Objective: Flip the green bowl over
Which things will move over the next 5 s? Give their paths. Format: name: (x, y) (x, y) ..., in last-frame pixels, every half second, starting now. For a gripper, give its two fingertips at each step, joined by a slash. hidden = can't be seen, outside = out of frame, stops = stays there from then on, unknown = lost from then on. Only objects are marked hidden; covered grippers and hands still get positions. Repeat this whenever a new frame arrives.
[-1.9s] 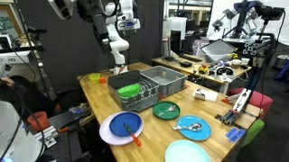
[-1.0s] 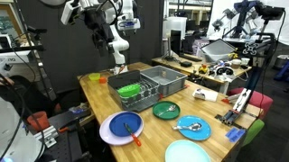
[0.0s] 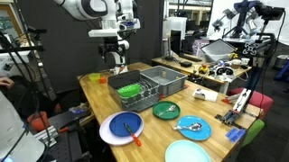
green bowl: (129, 91) (129, 91) (129, 91) (129, 91) (129, 91) (129, 91) (129, 91) (128, 91) (132, 86) (139, 80) (145, 77)
gripper: (122, 62)/(108, 63) (127, 65)/(113, 65) (129, 67)/(117, 66) (134, 81)/(123, 79) (138, 88)/(128, 86) (139, 93)/(130, 90) (137, 93)/(133, 91) (136, 93)/(135, 92) (139, 88)/(138, 87) (144, 77)/(143, 77) (148, 71)/(148, 71)

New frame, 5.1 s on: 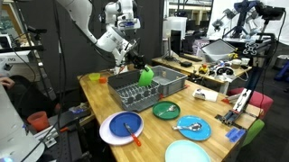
green bowl: (146, 76) (148, 79) (148, 80) (149, 80) (149, 82) (148, 84) (148, 84) (145, 84) (141, 87) stops
gripper: (148, 71)/(148, 71) (149, 71)/(148, 72) (149, 73)/(148, 73) (149, 73)/(149, 74) (149, 74)/(149, 74) (148, 76)/(148, 77) (148, 76)/(146, 79) (144, 75)/(139, 82) (140, 76)/(132, 83) (135, 74)/(126, 78) (131, 69)/(120, 70)

